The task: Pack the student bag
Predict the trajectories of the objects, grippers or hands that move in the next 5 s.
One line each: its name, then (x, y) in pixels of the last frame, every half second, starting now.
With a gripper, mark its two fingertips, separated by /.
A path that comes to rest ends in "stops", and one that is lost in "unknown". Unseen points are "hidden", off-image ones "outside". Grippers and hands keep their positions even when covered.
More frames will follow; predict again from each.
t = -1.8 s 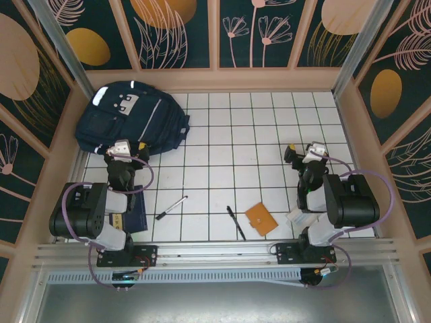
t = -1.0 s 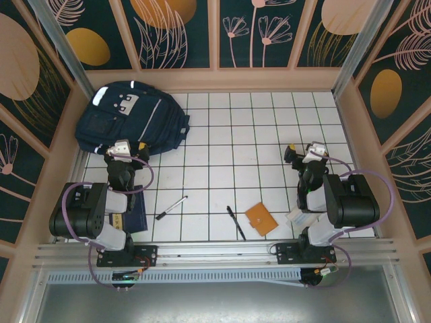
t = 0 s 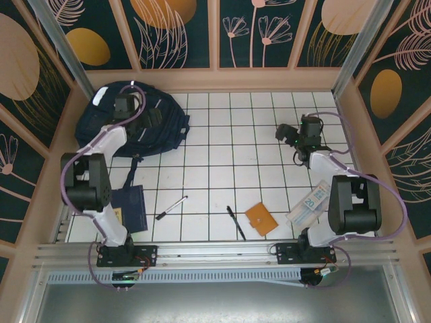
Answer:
navy blue backpack: (131, 118) (131, 119) (163, 126) (196, 133) (203, 134) (206, 133) (211, 134) (212, 137) (213, 141) (218, 140) (203, 131)
robot's left gripper: (134, 120)/(155, 116) (154, 120)/(161, 120) (179, 121)/(179, 121) (211, 128)/(218, 135) (165, 124)/(188, 124) (166, 144)/(179, 139) (184, 151)/(195, 146) (178, 154)/(190, 149) (189, 153)/(189, 153) (196, 148)/(196, 148) (196, 146)/(196, 146)
robot's right gripper: (282, 130)/(302, 139) (268, 129)/(289, 134) (275, 123)/(294, 126) (268, 128)/(286, 130) (233, 150)/(249, 149) (203, 168)/(220, 164) (223, 156)/(240, 155) (205, 169)/(220, 167) (230, 150)/(247, 149) (198, 175)/(214, 174) (219, 155)/(233, 152)

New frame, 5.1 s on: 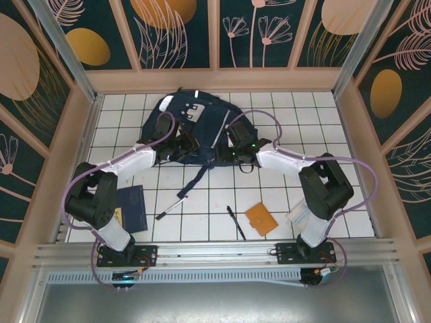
navy blue backpack: (199, 129) (199, 128) (199, 127) (199, 127) (199, 126) (198, 123) (200, 121) (199, 121) (195, 122) stops
robot's left gripper: (196, 146)/(196, 146) (195, 144)/(195, 144) (196, 143)/(196, 143) (196, 142)/(196, 142) (194, 140)/(194, 140) (192, 139)/(192, 139) (182, 131)/(191, 129) (199, 137)/(208, 140) (206, 141)/(211, 150) (207, 148)/(210, 158) (208, 150)/(210, 162)
robot's right gripper: (219, 155)/(233, 153) (206, 174)/(216, 173) (211, 163)/(217, 163) (207, 162)/(211, 162) (218, 158)/(218, 158) (260, 152)/(260, 152) (240, 164)/(241, 163) (233, 153)/(242, 150) (227, 153)/(232, 150) (222, 159)/(228, 154) (222, 161)/(222, 161)

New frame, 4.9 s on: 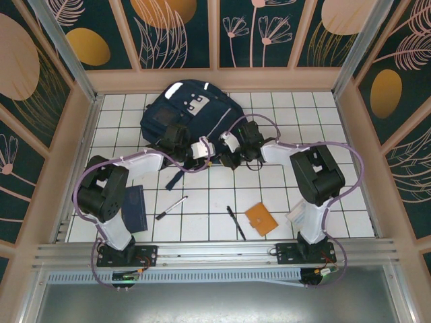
navy blue backpack: (193, 122) (193, 123) (199, 126) (206, 129) (208, 132) (206, 134) (203, 137) (202, 133) (201, 131) (204, 132) (208, 131)
robot's left gripper: (208, 151)/(210, 163) (211, 154)/(212, 163) (209, 158)/(209, 158) (195, 145)/(196, 160) (206, 155)/(206, 166) (204, 162)/(204, 162) (204, 140)/(205, 159) (207, 151)/(209, 162) (205, 153)/(205, 153) (207, 151)/(207, 151) (220, 140)/(220, 140)
robot's right gripper: (221, 161)/(221, 161) (221, 158)/(221, 158) (243, 151)/(243, 151) (236, 155)/(236, 155) (218, 166)/(218, 166) (252, 154)/(252, 154) (234, 154)/(234, 154) (225, 158)/(225, 158) (240, 150)/(240, 150) (251, 146)/(259, 145) (236, 150)/(244, 142)

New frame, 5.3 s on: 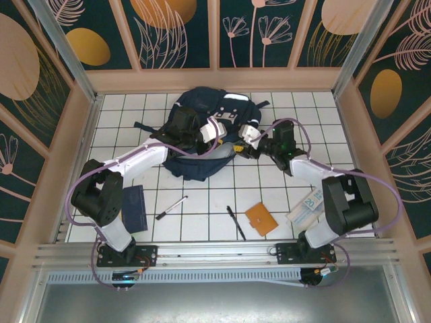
navy blue backpack: (208, 132) (209, 133) (215, 135) (221, 138) (225, 140) (227, 140) (228, 139) (229, 140) (232, 141) (234, 143) (234, 146)
robot's left gripper: (221, 140)/(221, 140) (214, 133)/(219, 151) (193, 144)/(197, 155) (207, 132)/(207, 133) (208, 136)/(209, 139) (194, 138)/(200, 150) (202, 131)/(202, 131) (207, 131)/(208, 133) (177, 127)/(191, 141) (189, 147)/(197, 159) (197, 151)/(197, 151)
robot's right gripper: (234, 146)/(240, 134) (234, 136)/(234, 136) (242, 133)/(242, 132) (234, 140)/(240, 125) (231, 124)/(231, 123) (235, 129)/(236, 127) (232, 136)/(237, 121) (229, 131)/(232, 122) (240, 127)/(241, 125) (243, 120)/(243, 119) (242, 125)/(243, 123)

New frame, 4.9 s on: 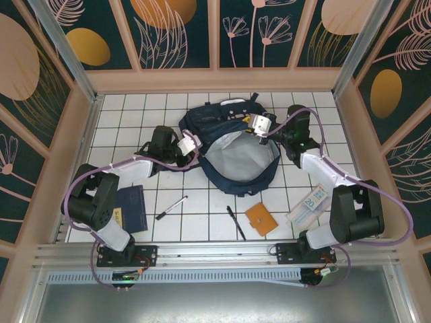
robot's left gripper: (198, 152)/(198, 152) (183, 145)/(183, 145) (183, 137)/(183, 137) (188, 152)/(192, 162) (197, 154)/(199, 160) (191, 156)/(191, 156) (187, 148)/(191, 160) (192, 154)/(195, 165) (195, 156)/(195, 157) (191, 154)/(191, 154) (186, 144)/(189, 156)
robot's right gripper: (242, 124)/(243, 122) (243, 131)/(243, 129) stops

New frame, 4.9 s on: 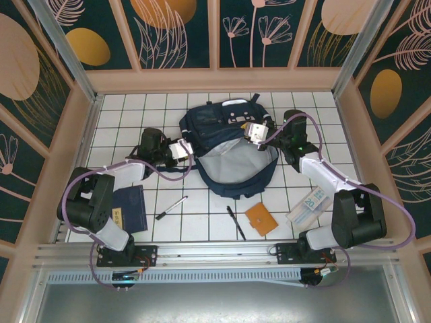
robot's left gripper: (185, 145)/(187, 153) (192, 151)/(195, 164) (192, 150)/(195, 159) (199, 151)/(200, 157) (199, 156)/(199, 156) (188, 150)/(188, 150) (185, 143)/(185, 144) (190, 154)/(193, 167) (196, 147)/(202, 157) (191, 156)/(198, 164) (198, 159)/(199, 159)

